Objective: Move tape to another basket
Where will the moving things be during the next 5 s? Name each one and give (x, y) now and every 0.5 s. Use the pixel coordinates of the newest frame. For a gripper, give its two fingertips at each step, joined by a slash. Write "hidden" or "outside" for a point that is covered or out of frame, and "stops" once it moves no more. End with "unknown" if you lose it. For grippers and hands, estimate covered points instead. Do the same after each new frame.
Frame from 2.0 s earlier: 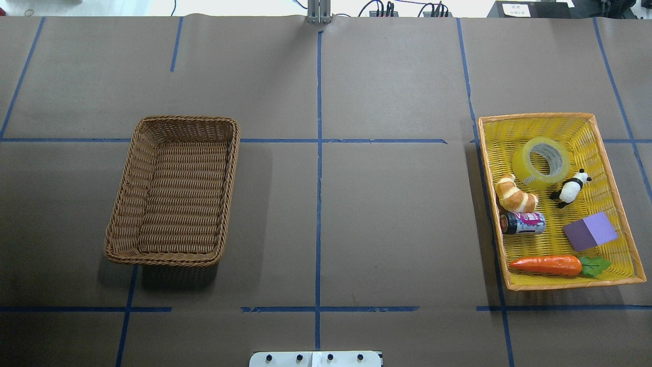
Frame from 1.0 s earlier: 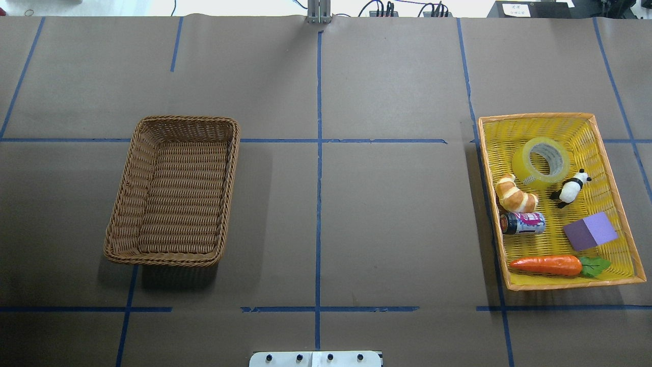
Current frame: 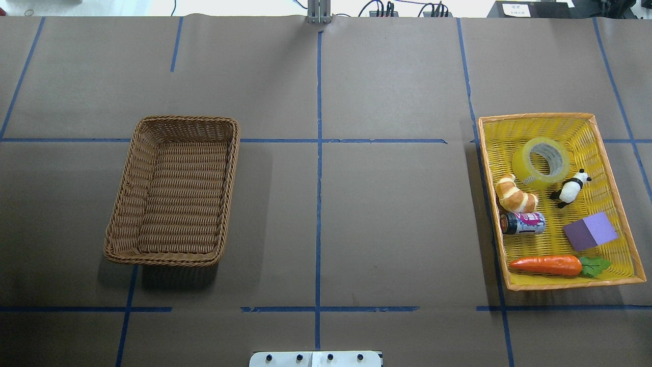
yellowish roll of tape: (541, 162) (541, 162) (541, 162) (541, 162) (541, 162) (541, 162) (543, 157) (547, 149) (550, 140) (548, 122) (508, 107)
robot's right gripper: outside outside (619, 109)/outside (575, 119)/(609, 114) (555, 140)/(587, 133) (542, 154)/(573, 146) (540, 160)/(570, 151) (546, 160)/(561, 155) (556, 145)/(563, 143) (563, 122)/(570, 121) (516, 111)/(523, 112)

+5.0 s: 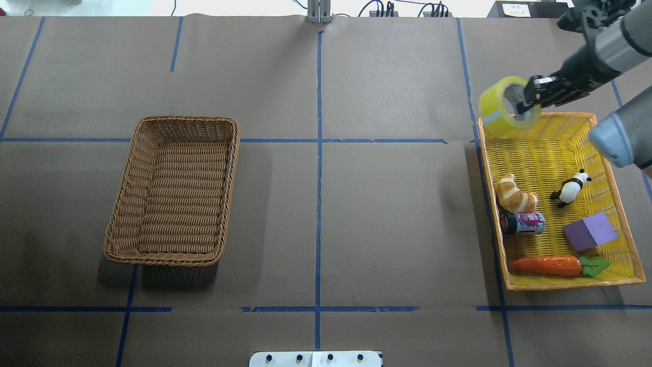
yellowish roll of tape: (508, 107) (456, 113) (418, 128) (383, 149) (360, 172) (344, 185) (330, 195) (321, 201) (317, 201) stops
robot's left gripper: outside outside/(18, 105) (117, 120)/(147, 105) (182, 138)/(205, 111) (230, 144)/(246, 104) (267, 154)/(278, 104) (292, 166)/(302, 113) (307, 185)/(319, 132) (312, 193)/(323, 139) (313, 196)/(325, 142) (320, 188)/(328, 154)
robot's right gripper: (516, 111)/(523, 112) (463, 117)/(470, 120) (422, 137)/(428, 141) (389, 157)/(394, 162) (360, 183)/(364, 188) (347, 200)/(350, 205) (330, 208)/(333, 213) (319, 208)/(322, 213) (316, 209)/(319, 214) stops

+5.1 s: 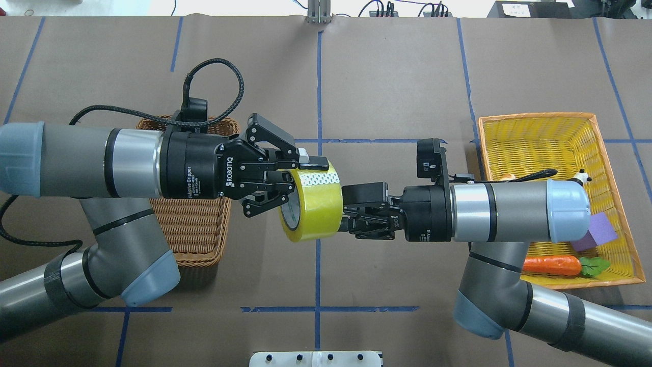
yellowish roll of tape: (312, 202) (299, 188) (270, 166) (225, 151) (198, 153) (183, 160) (176, 171) (175, 184) (177, 188) stops
robot's left gripper: (324, 182)/(328, 161) (323, 176)/(326, 163) (285, 141)/(287, 127) (239, 129)/(243, 117) (220, 139)/(227, 130) (204, 149)/(212, 143) (190, 163)/(199, 160) (194, 186)/(203, 184) (169, 184)/(192, 182) (115, 158)/(159, 159) (38, 123)/(82, 126)
robot's right gripper: (312, 208)/(321, 222) (313, 205)/(326, 228) (320, 199)/(332, 222) (358, 164)/(373, 188) (402, 132)/(427, 152) (430, 132)/(463, 141) (490, 116)/(527, 115) (587, 94)/(626, 83) (628, 93)/outside outside outside

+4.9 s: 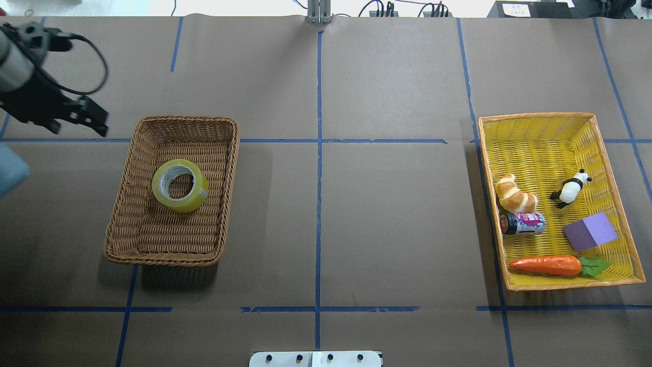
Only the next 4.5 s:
robot's left gripper: (64, 132)/(108, 134) outside/(11, 113) outside outside outside stops

